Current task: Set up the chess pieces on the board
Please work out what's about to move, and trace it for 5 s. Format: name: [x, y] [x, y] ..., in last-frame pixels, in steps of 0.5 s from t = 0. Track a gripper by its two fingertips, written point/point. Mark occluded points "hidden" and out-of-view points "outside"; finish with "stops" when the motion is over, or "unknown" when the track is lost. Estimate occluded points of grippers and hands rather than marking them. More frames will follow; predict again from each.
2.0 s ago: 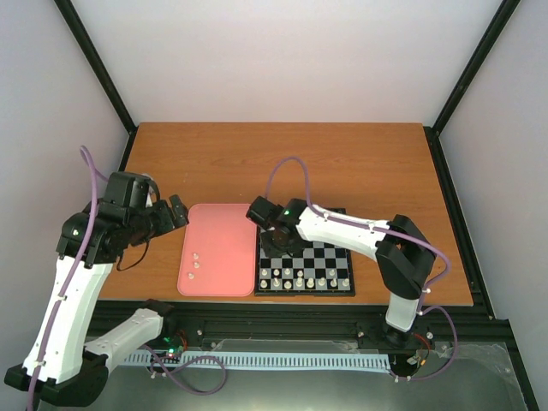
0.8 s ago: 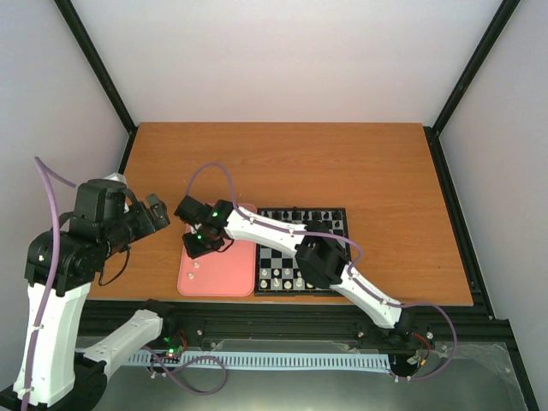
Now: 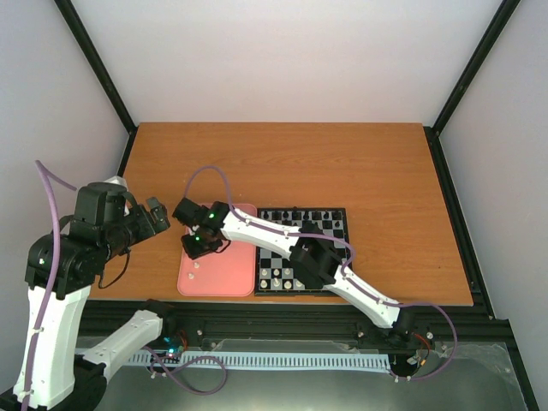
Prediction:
robot's left gripper: [129, 223]/[166, 207] [130, 223]/[167, 208] [131, 224]/[168, 208] [132, 226]/[169, 210] [136, 226]/[173, 211] [140, 226]/[176, 211] [141, 226]/[177, 211] [141, 226]/[177, 211] [141, 229]/[176, 214] [140, 231]/[176, 218] [144, 232]/[180, 220]
robot's right gripper: [190, 257]/[199, 254] [193, 258]/[199, 256] [198, 256]/[200, 255] [213, 246]/[215, 245] [286, 257]/[289, 257] [300, 267]/[302, 267] [298, 268]/[300, 268] [298, 270]/[300, 269] [297, 261]/[300, 260] [315, 263]/[318, 263] [312, 269]/[315, 269]

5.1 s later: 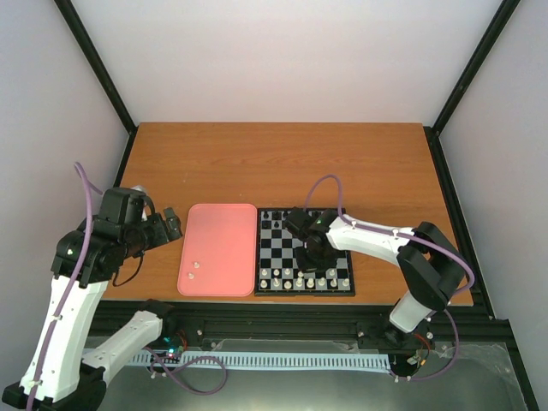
robot's left gripper: [144, 232]/[180, 220] [144, 232]/[180, 219] [145, 232]/[181, 220] [144, 232]/[180, 220] [144, 233]/[180, 220] [144, 232]/[180, 220] [143, 230]/[180, 222] [149, 214]/[186, 207] [150, 210]/[187, 200] [144, 216]/[183, 204] [134, 228]/[173, 214]
robot's right gripper: [310, 270]/[313, 269] [308, 270]/[311, 270] [308, 271]/[312, 271] [309, 273]/[313, 273] [306, 270]/[316, 269] [295, 252]/[306, 251] [282, 246]/[293, 245] [276, 241]/[289, 239] [270, 238]/[286, 234] [248, 248]/[263, 241] [199, 267]/[213, 259]

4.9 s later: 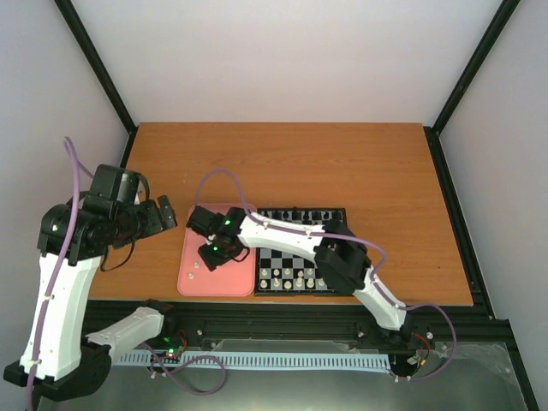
robot's left gripper: [136, 226]/[174, 212] [133, 233]/[171, 219] [134, 238]/[172, 224] [134, 241]/[172, 227] [134, 242]/[172, 229] [136, 239]/[174, 226] [144, 235]/[181, 222] [154, 229]/[190, 216] [159, 227]/[194, 214] [159, 233]/[193, 219] [159, 234]/[193, 219]
robot's right gripper: [208, 266]/[222, 257] [185, 264]/[197, 258] [192, 269]/[199, 265] [196, 267]/[199, 265] [198, 259]/[199, 258] [255, 241]/[256, 241] [308, 250]/[309, 250] [321, 257]/[323, 257] [321, 264]/[323, 264] [321, 269]/[323, 269] [320, 268]/[322, 268]

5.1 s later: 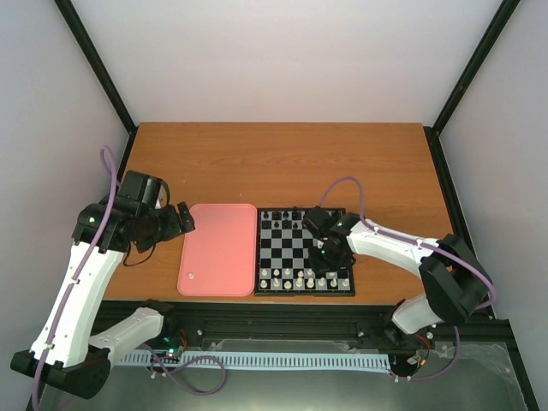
robot's left gripper: [159, 234]/[193, 220] [158, 236]/[193, 222] [158, 236]/[192, 222] [158, 236]/[192, 222] [158, 236]/[192, 222] [158, 235]/[192, 221] [135, 210]/[172, 194] [122, 217]/[159, 200] [121, 223]/[158, 207] [120, 225]/[158, 209] [121, 228]/[158, 212]
robot's right gripper: [320, 270]/[322, 270] [321, 273]/[324, 273] [322, 275]/[327, 274] [319, 274]/[323, 273] [318, 273]/[324, 272] [314, 261]/[326, 259] [258, 245]/[272, 242] [186, 264]/[197, 259] [183, 276]/[194, 271] [187, 279]/[194, 275] [190, 277]/[192, 277]

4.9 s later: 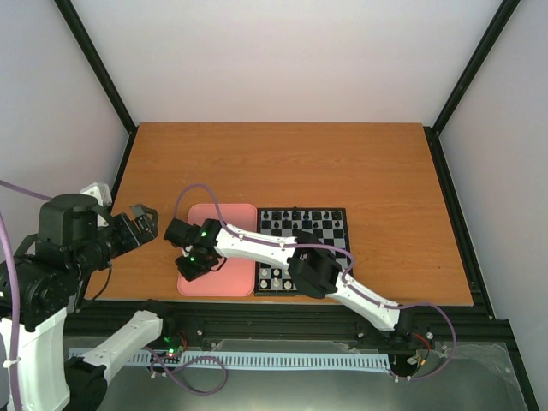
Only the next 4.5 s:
robot's left gripper: [121, 227]/[158, 211] [122, 230]/[158, 213] [124, 229]/[161, 212] [145, 226]/[180, 211] [155, 221]/[189, 206] stops
robot's right gripper: [190, 278]/[192, 277] [195, 271]/[196, 270] [251, 245]/[252, 245] [321, 245]/[322, 245] [341, 263]/[342, 264] [344, 269]/[345, 269] [343, 269]/[344, 270] [341, 270]/[347, 271] [337, 256]/[355, 259] [315, 222]/[348, 226]

